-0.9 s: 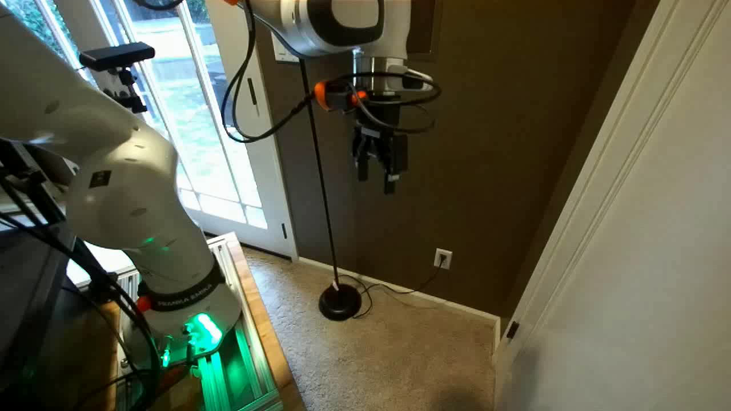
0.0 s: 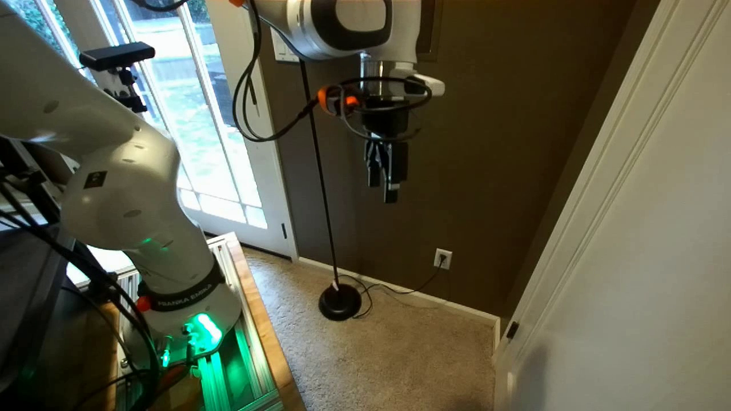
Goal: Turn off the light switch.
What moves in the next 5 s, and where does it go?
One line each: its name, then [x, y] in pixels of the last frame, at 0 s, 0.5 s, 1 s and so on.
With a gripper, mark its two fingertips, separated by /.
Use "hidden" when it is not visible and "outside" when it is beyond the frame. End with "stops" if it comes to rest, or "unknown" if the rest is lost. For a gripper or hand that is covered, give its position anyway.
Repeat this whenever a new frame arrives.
gripper: [391, 201]/[376, 187] [419, 240]/[418, 215] [472, 255]/[483, 225] [525, 316]/[556, 278] [595, 357]/[626, 339] [618, 362]/[626, 358] outside outside outside outside outside

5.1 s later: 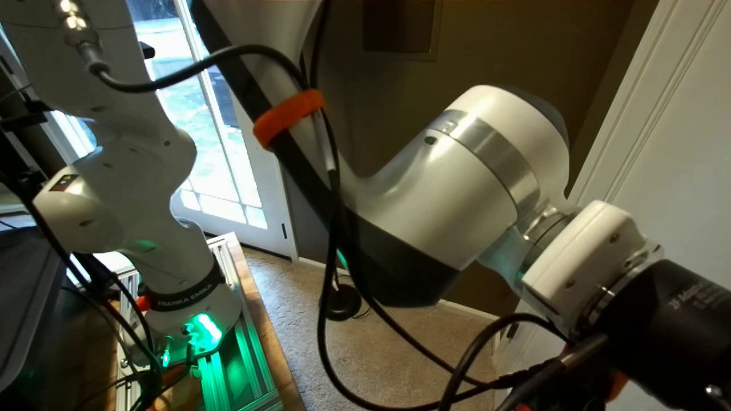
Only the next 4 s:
gripper: outside outside outside outside outside [587, 353]/[586, 352] [498, 311]/[498, 311] [441, 330]/[434, 318] [419, 345]/[405, 317]

